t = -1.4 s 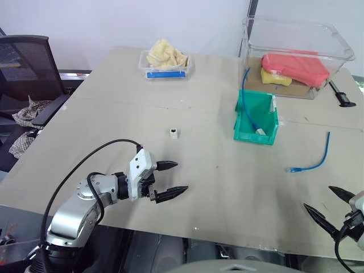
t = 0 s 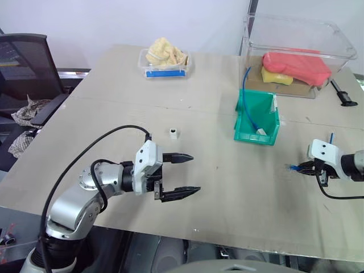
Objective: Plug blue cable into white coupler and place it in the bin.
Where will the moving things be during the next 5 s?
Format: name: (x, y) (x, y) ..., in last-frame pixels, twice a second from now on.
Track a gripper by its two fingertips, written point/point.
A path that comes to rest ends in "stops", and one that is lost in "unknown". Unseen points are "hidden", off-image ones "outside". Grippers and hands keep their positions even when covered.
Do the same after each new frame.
blue ethernet cable: (317, 162) (272, 165) (257, 168) (255, 166) (254, 162) (263, 140) (261, 139) (260, 138) (261, 136) (265, 136) (276, 131)
left gripper: (194, 158)/(201, 188) (192, 155)/(200, 183) (199, 153)/(205, 177) (221, 155)/(225, 178) (224, 165)/(225, 169) (226, 148)/(226, 153) (226, 146)/(226, 151) (225, 144)/(226, 149) (224, 144)/(226, 150) (202, 131)/(212, 151) (164, 129)/(177, 144)
right gripper: (297, 166)/(296, 171) (248, 169)/(247, 174) (241, 158)/(235, 183) (290, 178)/(270, 203) (287, 176)/(263, 197) (249, 158)/(237, 158) (243, 151)/(234, 152) (236, 145)/(231, 145) (232, 143)/(228, 143) (232, 145)/(229, 146) (238, 143)/(235, 144)

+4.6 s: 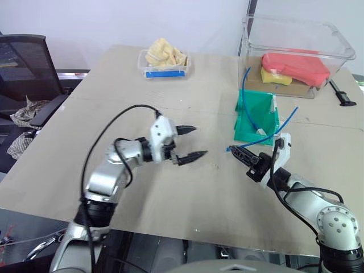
blue ethernet cable: (266, 136) (278, 130) (286, 129) (297, 125) (262, 111) (241, 114) (233, 114) (225, 117) (216, 119) (213, 119) (214, 71)
small white coupler: hidden (176, 133) (176, 133) (181, 139) (226, 158) (226, 161) (225, 162) (225, 162) (225, 163) (224, 163) (238, 112)
left gripper: (197, 128)/(208, 151) (156, 129)/(169, 142) (172, 125)/(181, 139) (183, 137)/(187, 143) (227, 156)/(230, 164) (226, 159)/(229, 167) (225, 159)/(228, 167) (225, 159)/(228, 167) (225, 160)/(228, 168) (224, 159)/(227, 167) (239, 113)/(242, 117)
right gripper: (233, 146)/(229, 146) (239, 142)/(236, 143) (242, 140)/(238, 141) (247, 142)/(244, 143) (235, 146)/(232, 151) (231, 151)/(229, 156) (226, 152)/(225, 158) (225, 153)/(224, 158) (224, 154)/(224, 159) (222, 150)/(221, 160) (286, 140)/(260, 157)

